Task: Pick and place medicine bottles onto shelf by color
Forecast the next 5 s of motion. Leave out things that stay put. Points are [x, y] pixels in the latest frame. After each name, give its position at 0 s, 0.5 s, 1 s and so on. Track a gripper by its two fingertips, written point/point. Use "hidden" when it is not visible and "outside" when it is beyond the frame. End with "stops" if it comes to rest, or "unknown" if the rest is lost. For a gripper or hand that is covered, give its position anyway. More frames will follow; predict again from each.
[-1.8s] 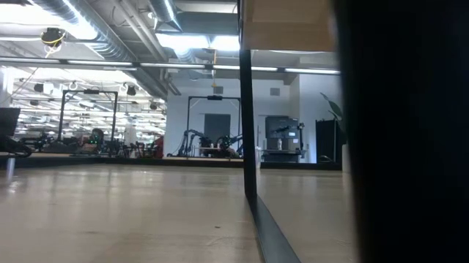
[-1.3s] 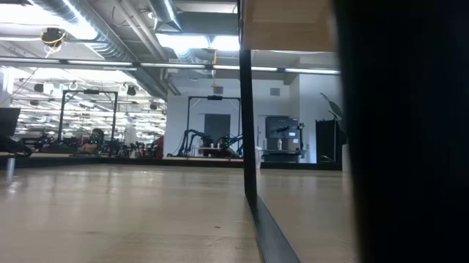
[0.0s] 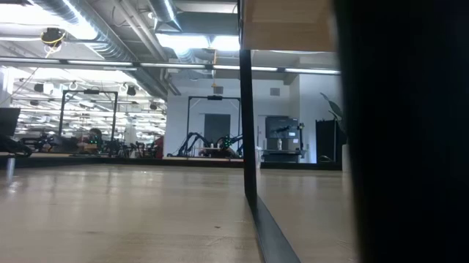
teal medicine bottle with white cap: hidden hidden hidden hidden hidden [175, 109] [181, 130] [186, 151] [190, 156] stops
robot's left gripper: outside outside outside outside [121, 82]/[117, 77] [192, 110]/[193, 108] [190, 141]/[191, 141] [190, 146]/[191, 147] stops

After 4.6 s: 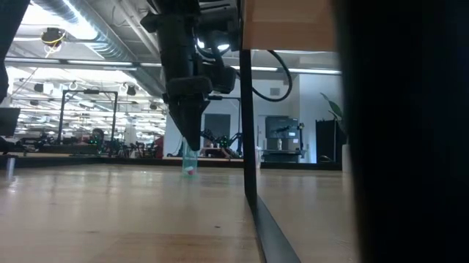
robot's left gripper: [194, 149]/[196, 150] [193, 145]/[195, 145] [202, 124]/[205, 122] [206, 70]/[211, 64] [193, 13]/[199, 0] outside outside outside outside outside outside
robot's right gripper: outside outside outside outside outside outside outside [210, 42]/[210, 53] [187, 105]/[190, 106] [190, 118]/[192, 119] [190, 132]/[189, 131]

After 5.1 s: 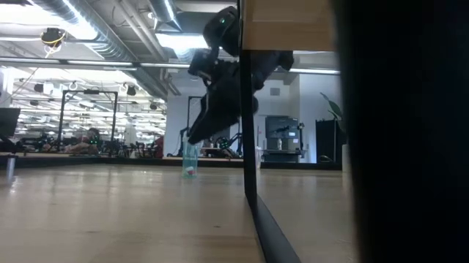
teal medicine bottle with white cap: [191, 157] [191, 157] [191, 157] [197, 140] [205, 119] [210, 106] hidden hidden hidden hidden hidden
robot's right gripper: [190, 141]/[189, 139] [188, 148]/[187, 145] [188, 147]/[187, 145] [188, 147]/[188, 146] [187, 127]/[189, 128] [228, 70]/[230, 75] outside outside outside outside outside

